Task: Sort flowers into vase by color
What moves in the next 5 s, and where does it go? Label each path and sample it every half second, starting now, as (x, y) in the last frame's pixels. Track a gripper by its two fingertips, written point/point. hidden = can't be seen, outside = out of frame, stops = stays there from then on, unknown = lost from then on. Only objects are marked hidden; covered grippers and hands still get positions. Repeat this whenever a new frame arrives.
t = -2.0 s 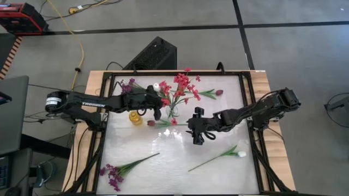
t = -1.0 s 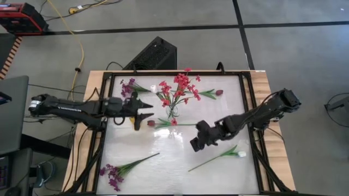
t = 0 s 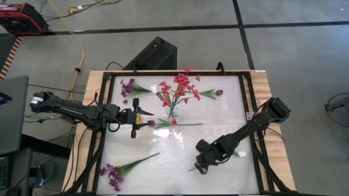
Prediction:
white tulip: (221, 157) (221, 157) (221, 157) (221, 157) (207, 150) (191, 141) (186, 136) (185, 135) (185, 134) (186, 132) (193, 137)
robot's left gripper: (154, 115)/(153, 123) (152, 129)/(149, 136) (153, 126)/(150, 134) (152, 130)/(149, 136) (156, 142)/(153, 147) (167, 146)/(166, 149) (175, 150)/(175, 153) (175, 149)/(175, 151) (175, 150)/(175, 150) (176, 149)/(176, 149) (181, 152)/(181, 152)
robot's right gripper: (202, 164)/(207, 157) (214, 162)/(213, 153) (217, 163)/(215, 154) (216, 162)/(214, 156) (202, 153)/(202, 153) (184, 145)/(183, 145) (180, 140)/(180, 140) (178, 139)/(178, 139) (178, 141)/(177, 140) (189, 154)/(187, 146) (189, 160)/(189, 152)

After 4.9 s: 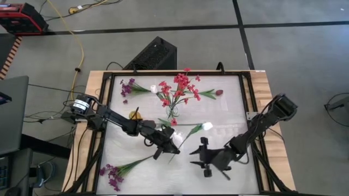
white tulip: (191, 137) (200, 140) (194, 134) (190, 132) (188, 130) (188, 129) (190, 122) (191, 115) (193, 108) (192, 102) (187, 101)
robot's left gripper: (180, 152)/(180, 152) (186, 150)/(186, 150) (180, 139)/(180, 139) (178, 139)/(178, 139) (178, 137)/(178, 137) (177, 134)/(177, 134) (177, 132)/(177, 133) (168, 126)/(168, 130) (159, 123)/(159, 127) (149, 117)/(150, 121) (152, 123)/(152, 127)
robot's right gripper: (191, 161)/(190, 153) (186, 160)/(185, 152) (185, 155)/(185, 147) (179, 146)/(179, 138) (176, 140)/(176, 132) (176, 135)/(176, 132) (175, 133)/(175, 132) (180, 128)/(180, 128) (182, 110)/(182, 110) (182, 104)/(182, 104) (177, 103)/(177, 103)

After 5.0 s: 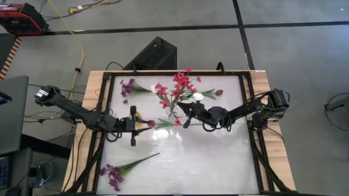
dark red tulip: (171, 124) (171, 124) (171, 124) (171, 124) (171, 124) (171, 124) (171, 124) (171, 124) (171, 124) (173, 130) (174, 134)
white tulip: (162, 97) (163, 97) (165, 97) (166, 97) (168, 99) stops
robot's left gripper: (152, 123)/(152, 127) (152, 124)/(152, 128) (152, 124)/(152, 128) (152, 124)/(152, 128) (152, 125)/(152, 129) (152, 125)/(152, 129) (152, 126)/(152, 129) (152, 126)/(152, 130) (152, 126)/(152, 130) (152, 133)/(151, 137) (151, 135)/(150, 139)
robot's right gripper: (177, 103)/(177, 103) (177, 103)/(177, 103) (177, 104)/(177, 104) (175, 107)/(177, 103) (181, 110)/(184, 103) (190, 119)/(192, 112) (191, 130)/(193, 124) (193, 127)/(195, 122) (196, 131)/(197, 129) (197, 139)/(197, 139) (196, 145)/(196, 144)

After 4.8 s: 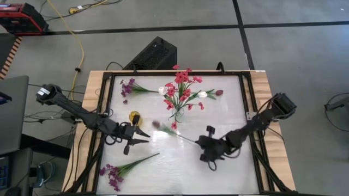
dark red tulip: (174, 133) (174, 135) (174, 135) (174, 135) (174, 135) (173, 137) (174, 137) (164, 131) (155, 129) (153, 127) (153, 125)
robot's left gripper: (150, 137)/(149, 141) (148, 132)/(147, 136) (148, 132)/(148, 136) (150, 133)/(149, 137) (150, 133)/(149, 137) (150, 133)/(150, 137) (150, 130)/(150, 133) (151, 130)/(151, 137) (154, 131)/(153, 139) (156, 132)/(155, 141) (162, 136)/(161, 145)
robot's right gripper: (196, 141)/(196, 141) (193, 152)/(193, 152) (186, 143)/(187, 141) (180, 140)/(181, 135) (183, 142)/(184, 138) (184, 140)/(184, 140) (185, 141)/(185, 141) (172, 137)/(172, 137) (161, 135)/(161, 135) (160, 132)/(160, 132) (160, 131)/(160, 131)

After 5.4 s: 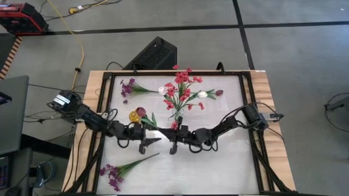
dark red tulip: (154, 124) (153, 123) (150, 121) (146, 119) (123, 103) (113, 95) (114, 97) (114, 97) (113, 96) stops
robot's left gripper: (162, 130)/(162, 139) (164, 129)/(163, 137) (164, 132)/(164, 132) (158, 129)/(158, 129) (132, 107)/(132, 107) (126, 105)/(126, 105) (126, 108)/(126, 108) (126, 109)/(126, 109) (121, 104)/(121, 104) (124, 104)/(124, 104) (124, 104)/(124, 104)
robot's right gripper: (160, 130)/(160, 130) (159, 129)/(159, 129) (158, 131)/(159, 129) (158, 134)/(159, 129) (158, 137)/(159, 131) (158, 137)/(159, 131) (158, 137)/(159, 132) stops

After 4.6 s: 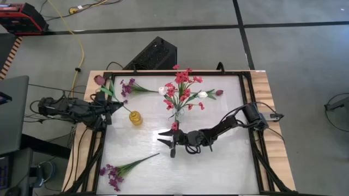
dark red tulip: (112, 95) (112, 95) (118, 98) (128, 104) (138, 109) stops
robot's left gripper: (124, 104)/(124, 104) (124, 104)/(124, 104) (129, 109)/(130, 112) (131, 110)/(132, 115) (128, 109)/(129, 114) (125, 103)/(127, 109) (128, 103)/(129, 109) (128, 102)/(129, 108) (129, 104)/(130, 110) (121, 92)/(123, 98) (120, 85)/(123, 91)
robot's right gripper: (158, 139)/(159, 134) (159, 140)/(159, 135) (159, 140)/(159, 135) (164, 144)/(164, 138) (183, 145)/(183, 140) (207, 118)/(210, 114) (204, 98)/(206, 94) (198, 96)/(199, 93) (199, 98)/(200, 96) (199, 84)/(199, 84) (202, 59)/(202, 59)

